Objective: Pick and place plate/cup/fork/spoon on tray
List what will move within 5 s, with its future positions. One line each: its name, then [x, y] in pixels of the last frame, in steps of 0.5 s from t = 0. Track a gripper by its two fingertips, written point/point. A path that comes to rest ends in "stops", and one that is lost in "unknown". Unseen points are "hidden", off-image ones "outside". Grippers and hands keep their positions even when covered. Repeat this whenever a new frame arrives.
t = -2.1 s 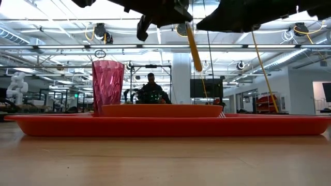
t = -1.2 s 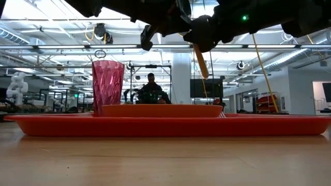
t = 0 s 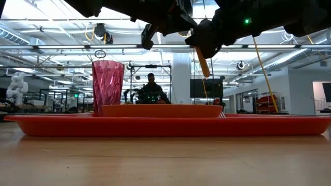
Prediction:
spoon with yellow handle: [197, 43] [200, 41] [206, 36] [226, 21] [239, 20] [239, 42] [239, 71] [251, 98] [254, 110] [255, 118] [254, 122]
robot's left gripper: [195, 25]/[196, 25] [194, 26]/[196, 24] [195, 24]/[203, 13] [176, 13]/outside [162, 1]/outside outside outside outside outside stops
robot's right gripper: [186, 46]/[191, 43] [189, 44]/[191, 43] [193, 36]/[195, 35] [214, 18]/[217, 18] [229, 19]/[231, 21] [218, 45]/[220, 47] [224, 73]/[226, 75] [236, 101]/[238, 102] [240, 116]/[243, 117] [243, 122]/[247, 124] [242, 121]/[247, 123]

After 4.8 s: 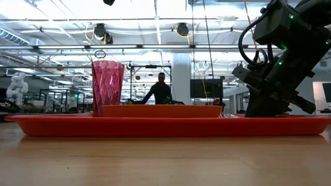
robot's left gripper: outside outside outside outside outside [83, 23]/[83, 23] [75, 49]/[74, 49] [82, 50]/[82, 50] [80, 43]/[79, 43] [75, 39]/[74, 39] [75, 33]/[75, 33]
robot's right gripper: [243, 122]/[248, 124] [238, 108]/[243, 111] [229, 62]/[230, 64] [242, 27]/[242, 27] [252, 36]/[252, 36] [255, 52]/[255, 52] [258, 56]/[258, 56] [258, 51]/[258, 51] [264, 44]/[264, 44] [268, 45]/[268, 45] [267, 42]/[267, 42]

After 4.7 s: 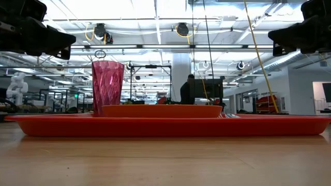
robot's left gripper: [74, 38]/[74, 38] [75, 32]/[74, 31] [75, 31]/[75, 31] [73, 32]/[73, 32] [82, 46]/[82, 46] [71, 33]/[71, 33] [73, 45]/[73, 45] [76, 47]/[74, 46] stops
robot's right gripper: [268, 47]/[268, 47] [266, 45]/[266, 45] [261, 53]/[261, 53] stops

